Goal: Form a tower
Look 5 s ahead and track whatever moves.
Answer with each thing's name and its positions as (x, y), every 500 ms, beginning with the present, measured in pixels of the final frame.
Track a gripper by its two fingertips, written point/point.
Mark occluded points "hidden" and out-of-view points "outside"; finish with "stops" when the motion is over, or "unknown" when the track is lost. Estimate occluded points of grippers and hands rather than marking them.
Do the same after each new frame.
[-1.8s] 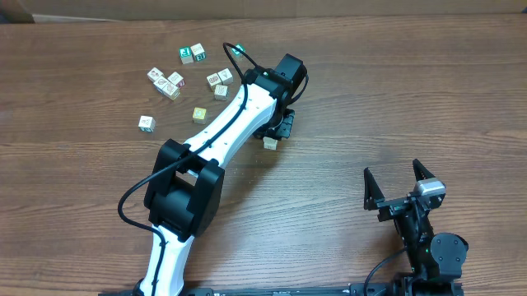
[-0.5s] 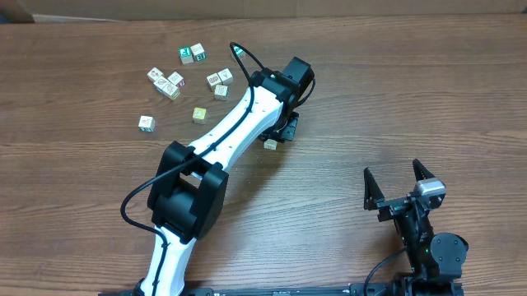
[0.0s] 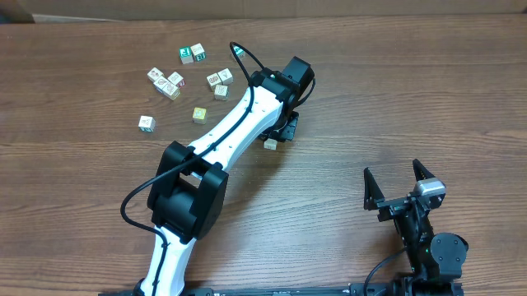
robot's left gripper: (265, 131)/(275, 134) (265, 131)/(276, 134) (263, 131)/(277, 135) (266, 132)/(274, 134) (267, 128)/(276, 130) (267, 128)/(277, 130) (264, 128)/(280, 131) (258, 98)/(281, 102) (169, 75)/(211, 67) (154, 80)/(197, 70) (155, 80)/(197, 70)
robot's right gripper: (369, 170)/(412, 160) (369, 170)/(412, 160) (369, 169)/(412, 160) (369, 170)/(412, 160) (369, 169)/(412, 160) (369, 170)/(412, 160) (369, 170)/(412, 160) (369, 170)/(412, 160) (372, 167)/(416, 159) (369, 168)/(411, 156) (376, 164)/(419, 151)

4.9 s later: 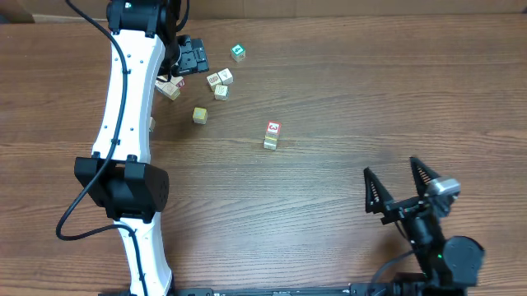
robot's right gripper: (369, 168)/(410, 156) (397, 103)/(444, 94) (360, 43)/(396, 50) (314, 37)/(344, 49) (263, 53)/(306, 59) (276, 71)/(308, 76) (251, 119)/(282, 124) (256, 125)/(294, 131) (259, 131)/(288, 136) (258, 135)/(286, 138) (264, 139)/(282, 141)

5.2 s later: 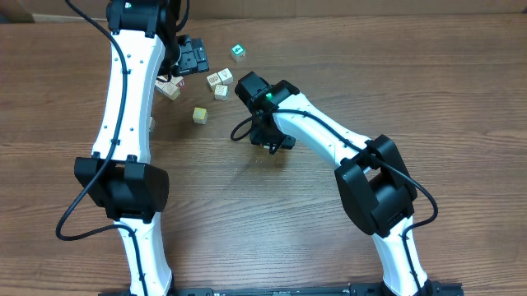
robot's right gripper: (264, 140)/(282, 142) (269, 140)/(278, 140) (265, 140)/(281, 139) (264, 138)/(282, 138) (263, 136)/(280, 136) (268, 132)/(284, 132) (269, 131)/(282, 131) (269, 132)/(283, 133) (259, 131)/(290, 134) stops

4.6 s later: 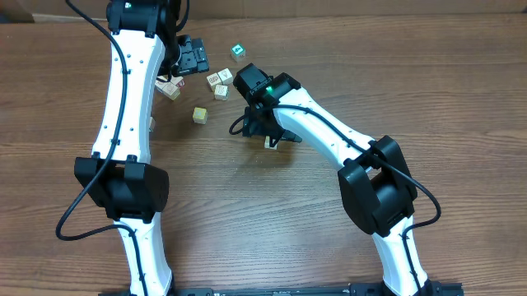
robot's right gripper: (257, 131)/(291, 134) (260, 134)/(291, 137) (268, 139)/(285, 140) (270, 140)/(280, 141) (271, 140)/(280, 142) (271, 140)/(280, 141) (269, 140)/(281, 141) (270, 140)/(280, 140) (271, 140)/(280, 140) (270, 141)/(282, 141) (261, 137)/(288, 136)

